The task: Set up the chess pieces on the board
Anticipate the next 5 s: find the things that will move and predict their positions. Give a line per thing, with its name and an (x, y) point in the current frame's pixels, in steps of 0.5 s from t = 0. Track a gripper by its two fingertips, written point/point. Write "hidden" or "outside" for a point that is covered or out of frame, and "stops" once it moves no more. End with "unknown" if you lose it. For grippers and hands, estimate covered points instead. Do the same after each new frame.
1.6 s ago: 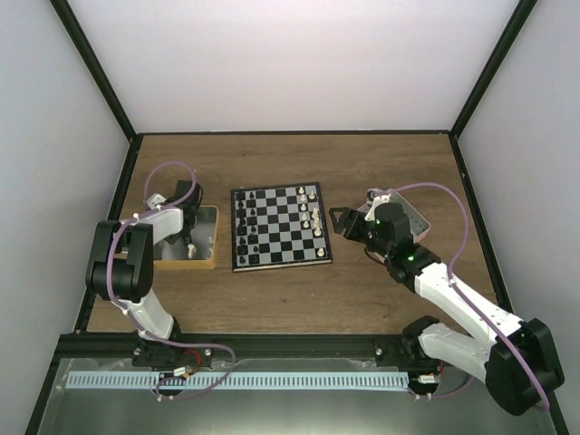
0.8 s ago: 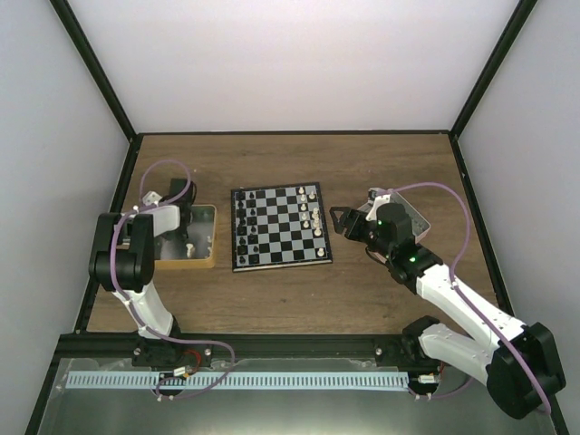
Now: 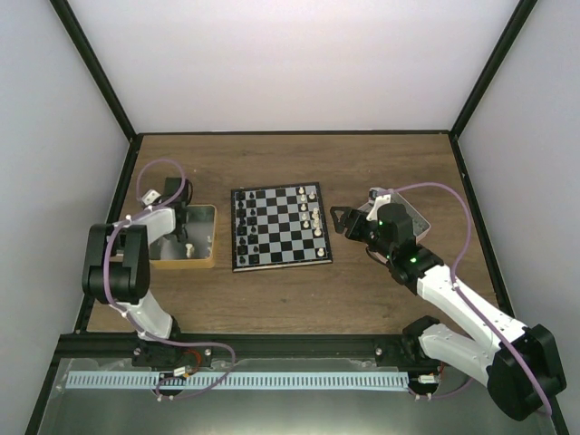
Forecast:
left gripper: (179, 240)/(186, 239) (183, 232)/(190, 230) (188, 225)/(194, 221) (201, 217)/(205, 212) (254, 223)/(257, 218) (284, 234)/(288, 229) (296, 243)/(300, 239) (295, 242)/(303, 235) (297, 239)/(306, 235) (294, 249)/(302, 247) (297, 249)/(304, 247)
right gripper: (331, 208)/(336, 230) (331, 208)/(337, 230) (331, 208)/(337, 230) (332, 207)/(337, 230) (335, 205)/(340, 229) (337, 205)/(342, 229) (338, 206)/(342, 229) (339, 206)/(342, 229) (341, 206)/(344, 229) stops

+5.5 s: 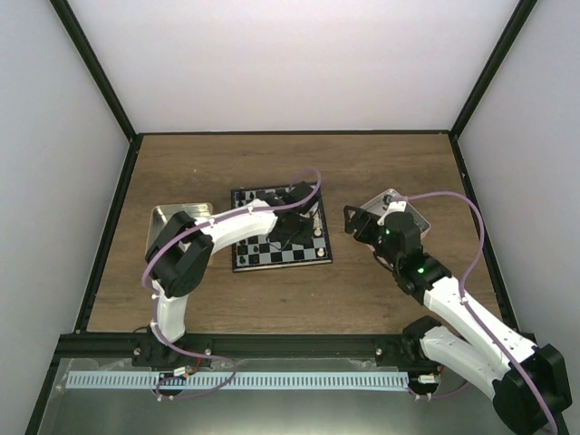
yellow metal tin: (180, 236) (180, 236) (180, 236) (180, 236) (180, 236) (180, 236) (180, 236) (184, 236) (188, 236) (192, 236) (199, 234)
white chess piece: hidden hidden hidden hidden (187, 247) (187, 247) (187, 247) (189, 249) (191, 251) (197, 254) (211, 247)
left gripper: (304, 244)/(310, 242) (305, 236)/(311, 234) (304, 236)/(311, 234) (289, 225)/(297, 223) (256, 208)/(264, 207) (199, 211)/(207, 213) (189, 208)/(197, 211) (186, 209)/(194, 212) (184, 210)/(191, 213) (180, 213)/(188, 215) (179, 222)/(187, 220)
right gripper: (345, 207)/(346, 230) (349, 205)/(349, 229) (349, 205)/(349, 229) (349, 205)/(348, 230) (346, 206)/(347, 230) (342, 207)/(344, 230) (340, 200)/(343, 224) stops

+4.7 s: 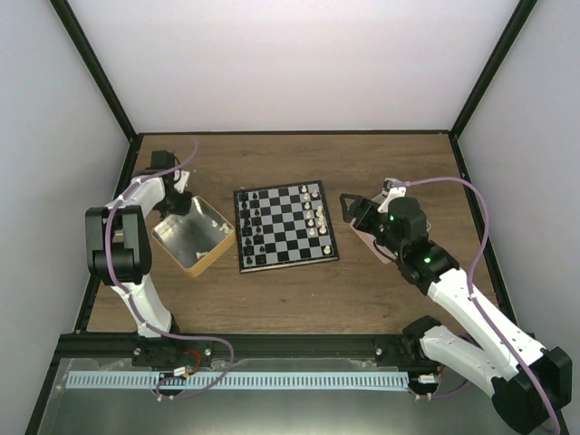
yellow metal tin: (193, 236) (202, 233) stops
white chess piece: (201, 255) (218, 243) (225, 240) (223, 239) (219, 235) (219, 229) (219, 227) hidden hidden hidden hidden
white pawn: (223, 227) (223, 215) (223, 211) (223, 211) (223, 211) (223, 211) (223, 211) hidden (223, 211) stops
left gripper: (178, 215)/(186, 216) (179, 226)/(187, 223) (179, 230)/(187, 226) (194, 219)/(203, 217) (206, 222)/(214, 218) (207, 218)/(215, 214) (217, 211)/(223, 208) (271, 222)/(277, 219) (311, 241)/(317, 239) (315, 244)/(321, 242) (314, 245)/(322, 242)
right gripper: (342, 195)/(345, 220) (342, 198)/(347, 224) (343, 199)/(347, 225) (344, 200)/(347, 225) (343, 199)/(344, 223) (343, 199)/(343, 223) (344, 197)/(345, 222) (358, 195)/(356, 221) (371, 196)/(365, 223) stops

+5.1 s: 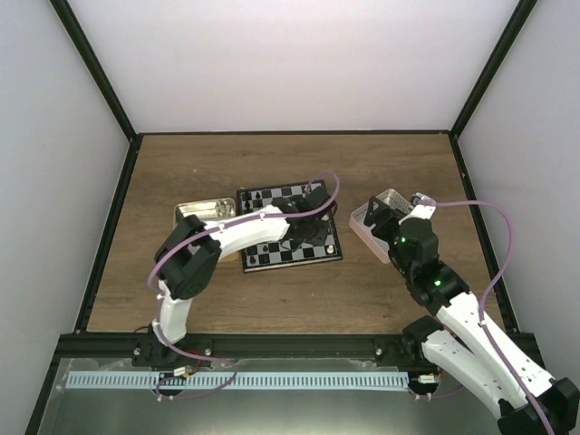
left gripper: (314, 245)/(322, 242) (249, 215)/(257, 211) (224, 230)/(232, 225) (224, 233)/(232, 228) (224, 232)/(231, 227) (223, 229)/(228, 225) (232, 223)/(235, 219) (282, 220)/(283, 215) (290, 221)/(292, 216) stops
right gripper: (372, 198)/(365, 224) (368, 199)/(363, 225) (363, 200)/(359, 226) (360, 201)/(357, 226) (358, 201)/(355, 227) (354, 201)/(353, 226) (310, 221)/(320, 238) (300, 217)/(310, 227) (298, 215)/(305, 223) stops

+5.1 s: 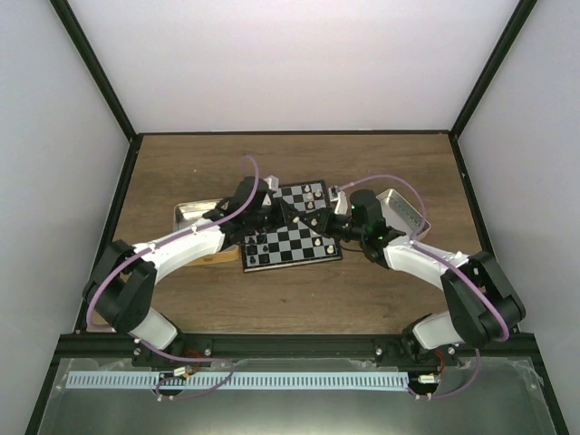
white chess piece: (295, 219) (309, 197) hidden hidden hidden hidden hidden (319, 203) hidden hidden hidden
left gripper: (294, 222)/(296, 216) (273, 217)/(274, 206) (269, 217)/(271, 206) (269, 217)/(271, 206) (269, 217)/(271, 206) (267, 218)/(268, 207) (250, 222)/(253, 212) (225, 227)/(232, 221) (220, 226)/(227, 221) (220, 218)/(226, 214) (219, 223)/(223, 218)
right gripper: (296, 215)/(300, 221) (311, 195)/(313, 201) (316, 199)/(318, 206) (314, 203)/(320, 205) (314, 205)/(320, 206) (314, 204)/(321, 205) (313, 197)/(319, 203) (313, 190)/(316, 202) (314, 195)/(318, 208) stops

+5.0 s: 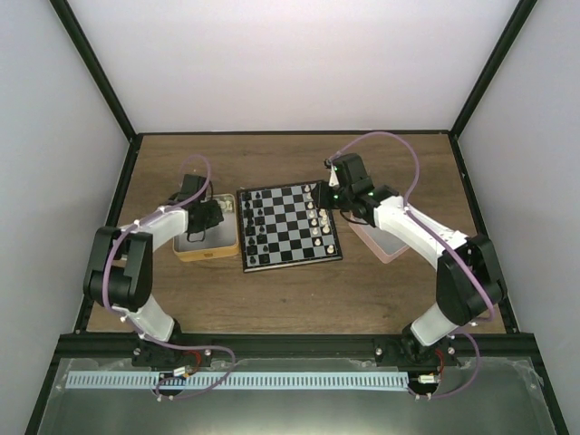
left gripper: (218, 223)/(223, 218) (252, 228)/(257, 225) (278, 237)/(283, 235) (284, 242)/(289, 240) (286, 240)/(291, 238) (290, 241)/(296, 240) (310, 253)/(316, 250) (318, 254)/(323, 251) (317, 254)/(324, 251) (303, 242)/(312, 239) (266, 216)/(275, 213)
right gripper: (312, 193)/(317, 208) (323, 198)/(327, 215) (331, 201)/(333, 220) (332, 201)/(334, 220) (332, 201)/(335, 220) (337, 199)/(339, 219) (358, 195)/(354, 219) (367, 194)/(360, 220) stops

